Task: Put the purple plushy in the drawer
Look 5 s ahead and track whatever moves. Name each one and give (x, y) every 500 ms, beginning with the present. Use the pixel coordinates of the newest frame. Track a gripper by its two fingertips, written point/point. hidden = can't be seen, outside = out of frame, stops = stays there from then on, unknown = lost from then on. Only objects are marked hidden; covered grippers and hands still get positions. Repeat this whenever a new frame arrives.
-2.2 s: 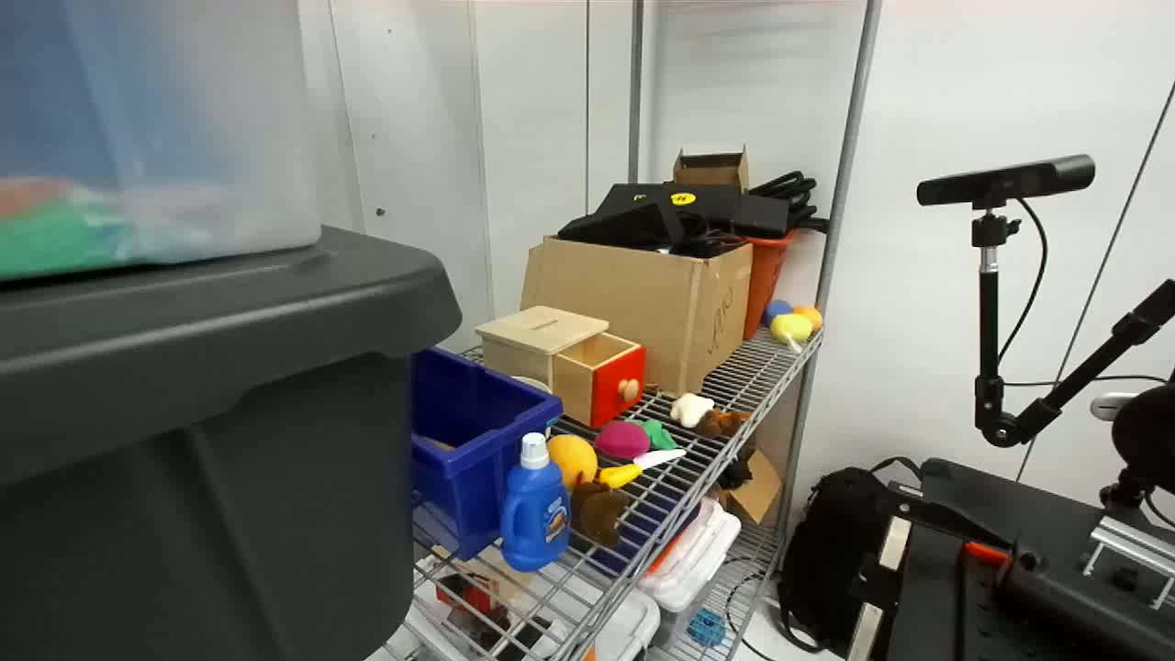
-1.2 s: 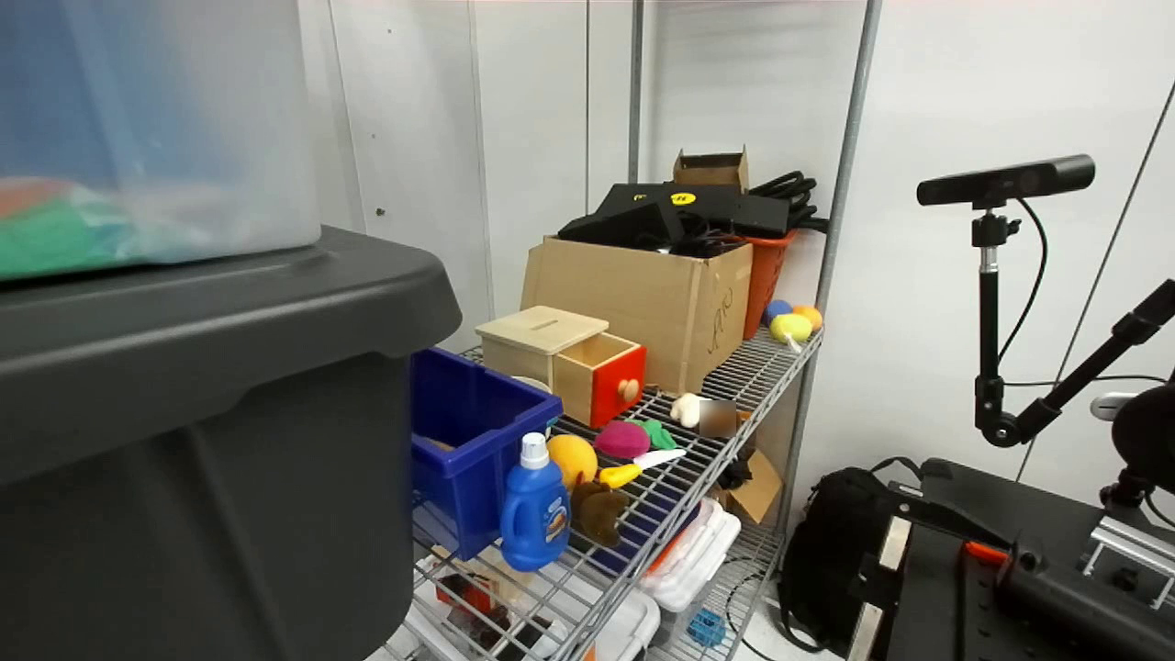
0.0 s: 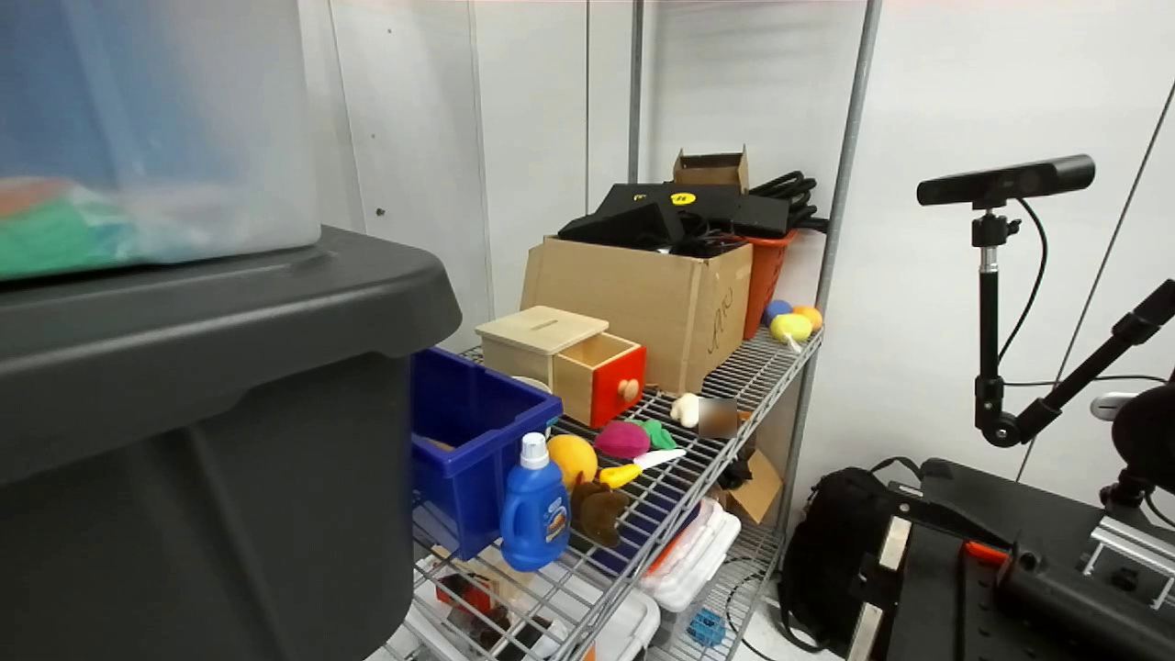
gripper: outside outside outside outside outside outside outside outside outside outside (920, 81)/(910, 79)

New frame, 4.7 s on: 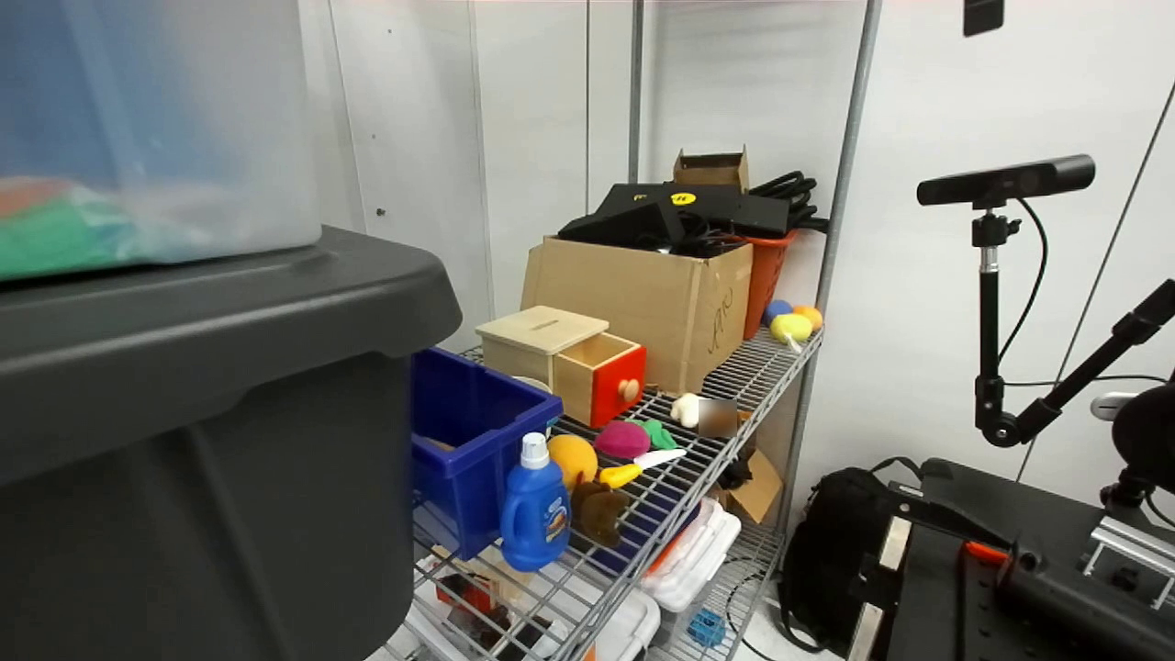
gripper: (983, 33)/(987, 6) (880, 103)/(866, 109) (791, 113)/(770, 123) (715, 187)/(682, 196) (738, 286)/(697, 303) (811, 334)/(767, 356) (853, 301)/(806, 314) (827, 259)/(776, 265) (818, 272)/(766, 281) (796, 267)/(747, 279) (774, 259)/(730, 278)

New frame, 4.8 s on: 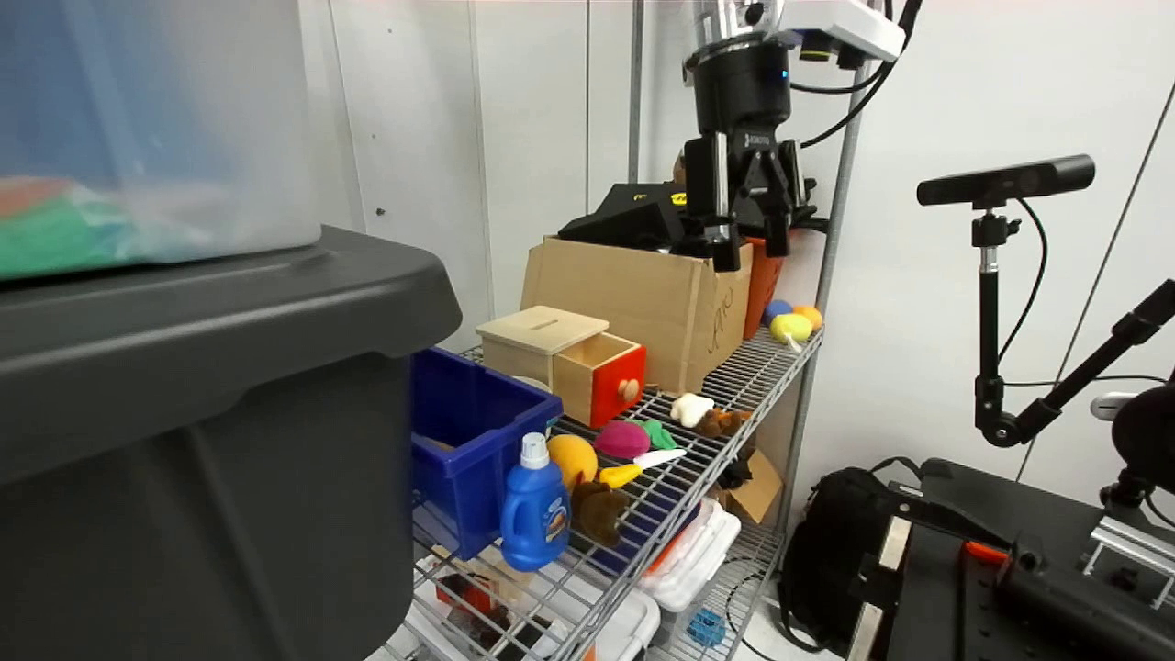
gripper: (777, 257)/(730, 272) (777, 271)/(737, 295) (775, 279)/(735, 303) (792, 278)/(752, 301) (755, 268)/(715, 289) (709, 313)/(673, 339) (702, 336)/(667, 365) (708, 348)/(679, 382) (710, 369)/(686, 407) (702, 366)/(680, 403) (685, 364)/(664, 401)

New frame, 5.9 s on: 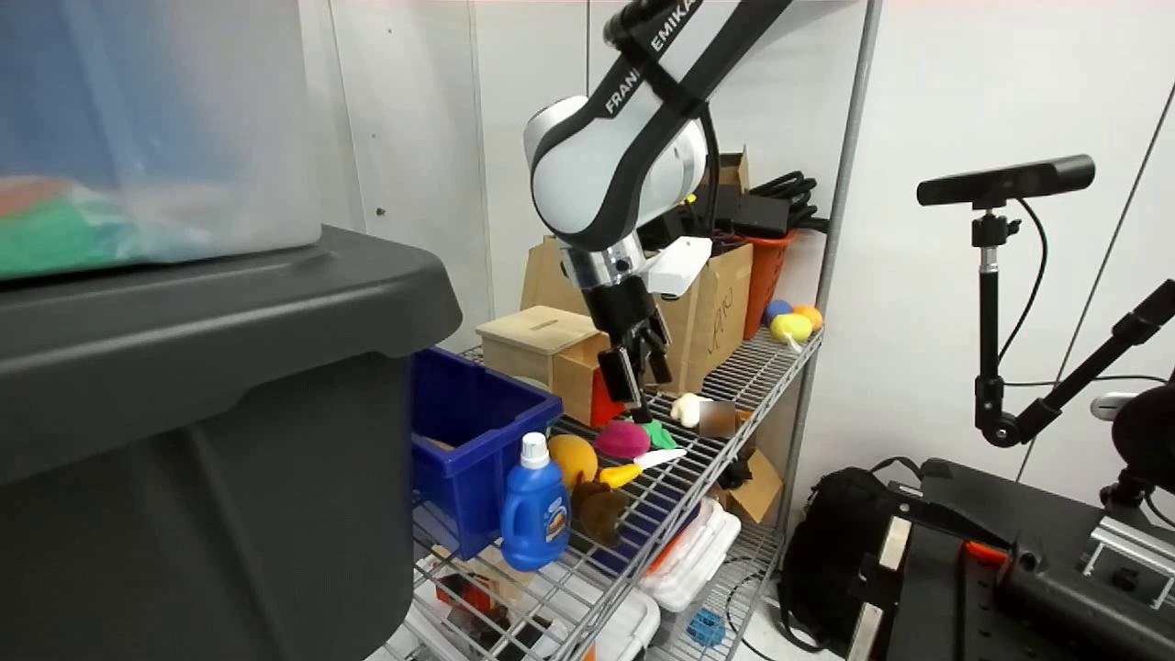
purple plush radish with green leaves: (630, 439) (630, 439) (630, 439) (630, 438) (631, 433) (630, 430) (628, 427) (622, 415) (617, 396) (616, 376) (613, 358)
gripper: (664, 381)/(645, 419) (654, 390)/(636, 428) (648, 399)/(632, 438) (642, 411)/(631, 439) (635, 424)/(633, 430) (632, 425)/(631, 426) (631, 423)/(630, 425) (621, 413)/(621, 415) (615, 385)/(615, 386) (616, 368)/(615, 370) (614, 353)/(613, 354)

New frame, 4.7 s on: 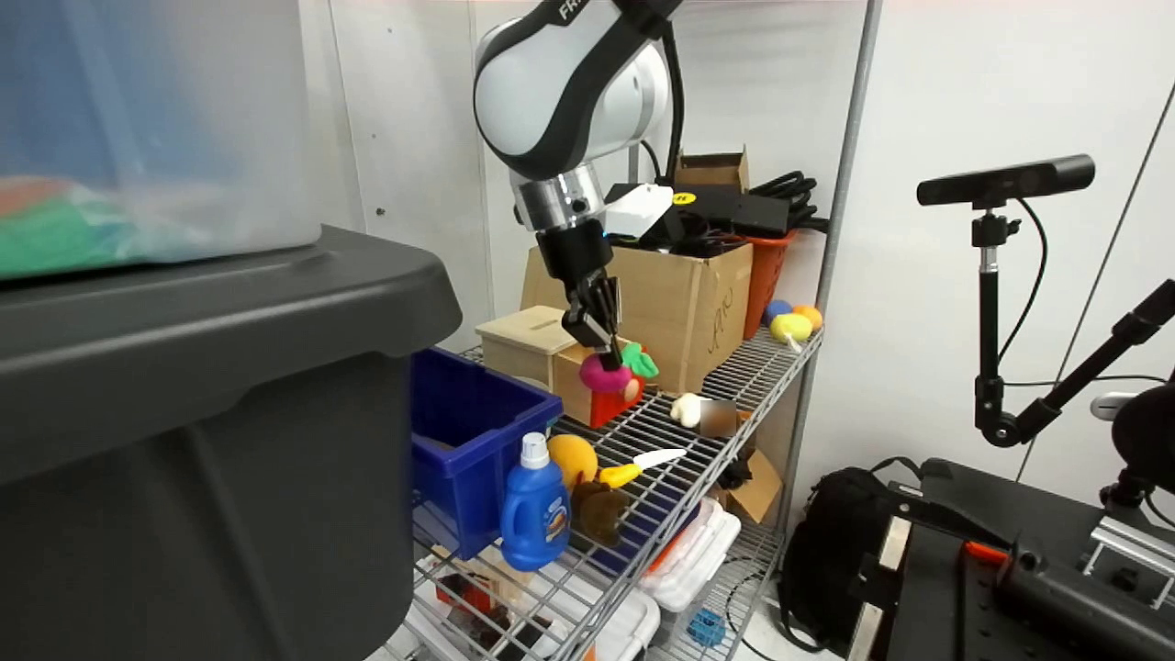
purple plush radish with green leaves: (615, 369) (615, 350) (626, 329) (649, 321) (672, 308) (649, 296) (630, 287) (616, 285) (610, 285) (597, 339) (589, 373)
gripper: (615, 364)/(614, 365) (616, 343)/(616, 344) (623, 322)/(622, 323) (650, 317)/(649, 319) (671, 305)/(670, 307) (647, 291)/(646, 293) (631, 284)/(630, 285) (618, 281)/(617, 282) (610, 280)/(610, 281) (620, 272)/(613, 287) (623, 256)/(607, 287)

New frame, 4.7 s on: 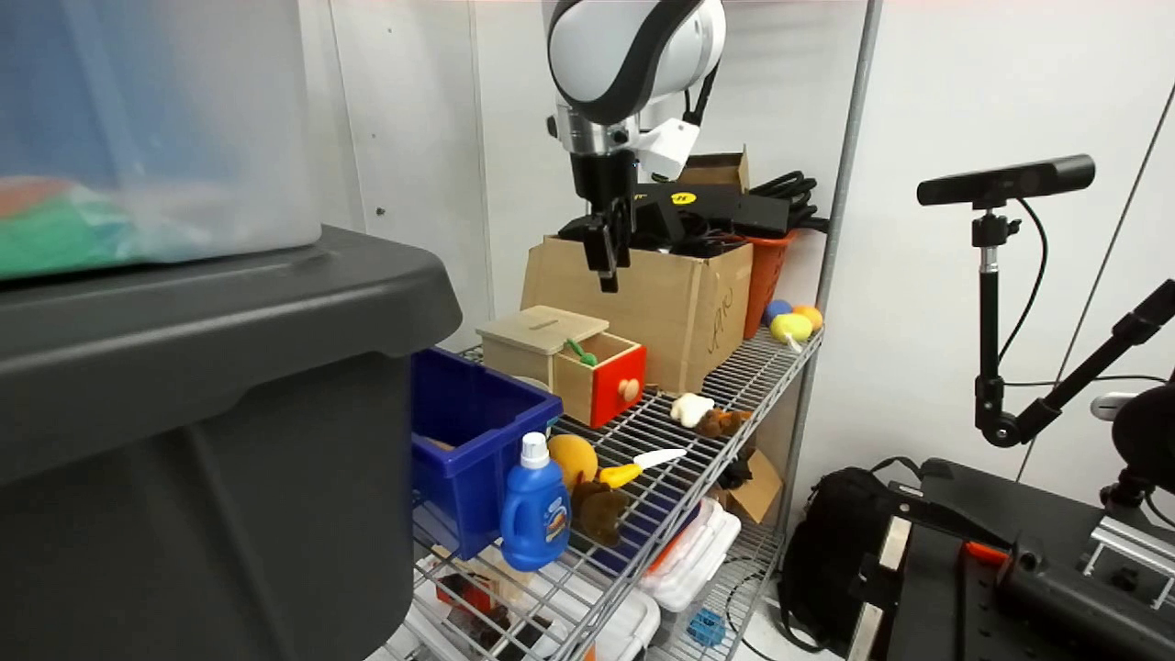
gripper: (622, 265)/(611, 289) (621, 255)/(605, 287) (620, 261)/(599, 293) (650, 286)/(613, 310) (661, 292)/(615, 316) (656, 288)/(601, 314) (663, 281)/(601, 307) (690, 275)/(633, 309) (702, 266)/(655, 308) (700, 254)/(661, 299) (712, 263)/(668, 310)

